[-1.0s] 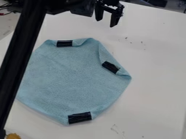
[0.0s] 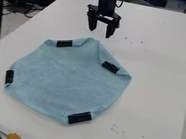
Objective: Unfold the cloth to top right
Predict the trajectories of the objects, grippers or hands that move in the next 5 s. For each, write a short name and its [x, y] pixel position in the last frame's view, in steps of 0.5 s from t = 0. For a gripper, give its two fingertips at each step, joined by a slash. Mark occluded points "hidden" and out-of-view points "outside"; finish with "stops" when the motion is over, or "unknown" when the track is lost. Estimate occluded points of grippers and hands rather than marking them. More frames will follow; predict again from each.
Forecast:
light blue cloth with black taped corners: [68, 80] [68, 80] [68, 80] [68, 80] [68, 80] [68, 80] [68, 79] [68, 79] [72, 78] [77, 77] [81, 76]
black robot gripper: [92, 30]/[107, 38] [95, 43]/[114, 49] [96, 59]/[116, 64] [95, 65]/[115, 70] [95, 63]/[114, 69] [96, 63]/[114, 69] [101, 63]/[112, 67] [105, 64]/[109, 65] [113, 59]/[118, 60] [122, 52]/[130, 55] [130, 46]/[143, 49]

